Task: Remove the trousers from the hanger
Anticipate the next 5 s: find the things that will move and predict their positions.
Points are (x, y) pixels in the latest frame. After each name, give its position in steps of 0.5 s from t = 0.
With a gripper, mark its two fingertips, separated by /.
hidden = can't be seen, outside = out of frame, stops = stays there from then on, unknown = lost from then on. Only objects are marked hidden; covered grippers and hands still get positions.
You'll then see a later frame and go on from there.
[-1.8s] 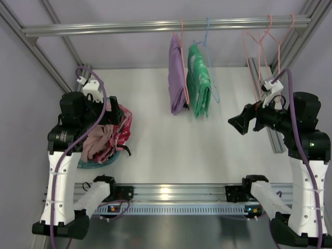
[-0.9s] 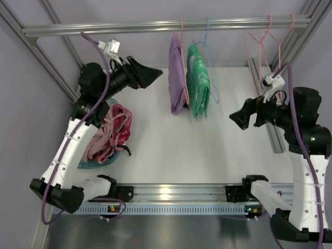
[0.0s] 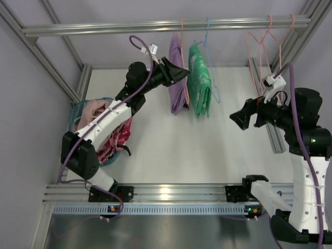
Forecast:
purple trousers: (177, 75) (178, 76) (180, 74) (174, 76) (167, 82) (169, 86) (167, 88) (165, 100) (172, 103) stops
pink wire hanger: (182, 63) (183, 63) (184, 62) (176, 68) (169, 76) (167, 78) (166, 80) (167, 84) (171, 80) (172, 76) (172, 76)
robot's left gripper: (185, 73)/(190, 72) (191, 72)/(191, 72) (193, 61)/(193, 61) (183, 79)/(183, 79) (174, 90)/(174, 90) (174, 93)/(174, 93) (174, 95)/(174, 95) (149, 96)/(159, 108) (146, 121)/(155, 136) (154, 126)/(161, 140) (160, 127)/(167, 144)
robot's right gripper: (230, 115)/(248, 108) (230, 115)/(248, 108) (230, 114)/(247, 108) (230, 98)/(247, 90) (190, 79)/(203, 69) (160, 79)/(171, 70) (156, 74)/(156, 74) (155, 80)/(155, 80) (160, 74)/(160, 74) (163, 68)/(163, 68) (162, 67)/(162, 67)

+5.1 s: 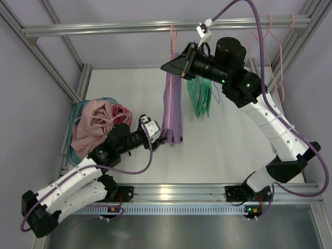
purple trousers: (172, 102) (173, 102) (170, 102) (171, 106) (173, 106) (168, 103) (137, 80) (88, 83) (50, 126) (59, 126) (85, 122)
pink wire hanger: (172, 76) (172, 76) (172, 75) (171, 77) (172, 78) (181, 86) (184, 102) (185, 110) stops
robot's left gripper: (158, 123)/(166, 139) (160, 125)/(168, 141) (154, 117)/(165, 129) (155, 107)/(168, 119) (168, 109)/(170, 111) (157, 80)/(157, 80) (124, 35)/(124, 35) (52, 20)/(52, 20) outside (23, 84)/(23, 84) (64, 80)/(64, 80)
robot's right gripper: (162, 67)/(162, 67) (162, 67)/(162, 67) (163, 66)/(163, 66) (161, 71)/(161, 71) (162, 69)/(162, 69) (174, 84)/(174, 84) (180, 106)/(180, 106) (181, 109)/(181, 109) stops

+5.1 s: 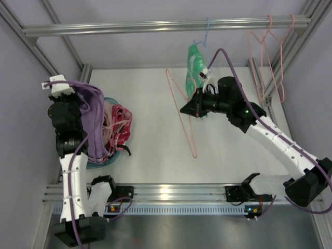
purple trousers: (89, 121) (97, 127) (100, 129) (97, 131) stops
pink wire hanger: (185, 110) (186, 110) (192, 110) (195, 118) (178, 124) (167, 128) (166, 132) (166, 128) (166, 126) (185, 105) (242, 86)
robot's left gripper: (68, 85)/(68, 85) (91, 118)/(91, 118) (90, 120)/(104, 121) (105, 99)/(123, 114) (129, 97)/(138, 118) (154, 105)/(156, 120) (152, 117)/(152, 117) (152, 116)/(152, 116) (152, 116)/(152, 116) (131, 91)/(145, 111) (109, 84)/(130, 99)
robot's right gripper: (181, 110)/(181, 110) (182, 111)/(182, 111) (189, 111)/(189, 111) (196, 127)/(196, 127) (174, 126)/(174, 126) (164, 131)/(164, 131) (166, 134)/(171, 125) (186, 142)/(191, 128) (192, 140)/(192, 140) (205, 128)/(205, 128) (252, 129)/(252, 129)

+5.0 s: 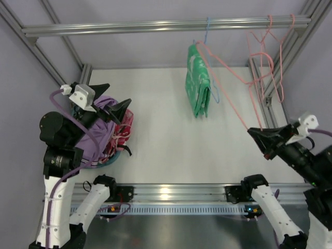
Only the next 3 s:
pink wire hanger: (240, 86) (268, 93) (262, 69) (258, 59) (255, 61) (252, 61) (251, 61)
robot's left gripper: (109, 84)/(130, 99) (113, 86)/(132, 99) (111, 91)/(131, 105) (113, 92)/(132, 106) (114, 92)/(133, 106) (118, 99)/(136, 108) (116, 116)/(134, 122)
robot's right gripper: (248, 128)/(248, 128) (269, 131)/(269, 131) (265, 96)/(265, 96) (260, 79)/(260, 79) (254, 85)/(258, 85) (244, 92)/(266, 88) (227, 131)/(241, 120)

